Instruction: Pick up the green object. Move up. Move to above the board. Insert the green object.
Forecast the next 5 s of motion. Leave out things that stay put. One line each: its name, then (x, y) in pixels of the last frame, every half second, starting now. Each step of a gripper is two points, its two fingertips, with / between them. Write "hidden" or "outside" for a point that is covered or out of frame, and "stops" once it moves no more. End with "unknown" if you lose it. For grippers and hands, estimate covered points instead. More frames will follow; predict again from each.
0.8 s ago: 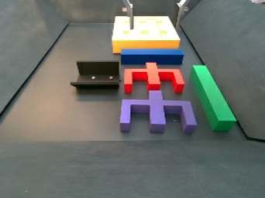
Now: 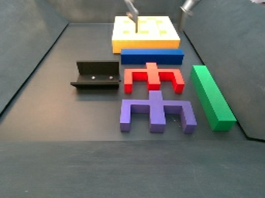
green rectangular bar: (211, 95) (211, 95) (211, 95) (211, 95) (211, 95) (209, 95) (205, 96) (205, 96) (205, 94) (213, 80) (222, 62)
gripper: (137, 31)/(178, 30) (163, 57)/(202, 55) (181, 75)/(215, 74) (186, 89)/(219, 87) (187, 93)/(219, 91) (186, 95)/(217, 94) (193, 94)/(207, 93) (193, 95)/(208, 95) (193, 95)/(207, 94) (198, 81)/(213, 80) (216, 36)/(235, 35)

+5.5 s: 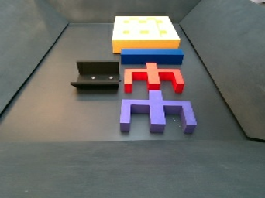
green rectangular bar: hidden hidden hidden hidden hidden (150, 0) (153, 6) (156, 12) (157, 19) (157, 22) (156, 23)
gripper: outside outside outside outside outside outside (148, 2)/(158, 2) (149, 12)/(160, 12) (150, 19)/(159, 19) (150, 23)/(159, 22) (150, 23)/(159, 22)

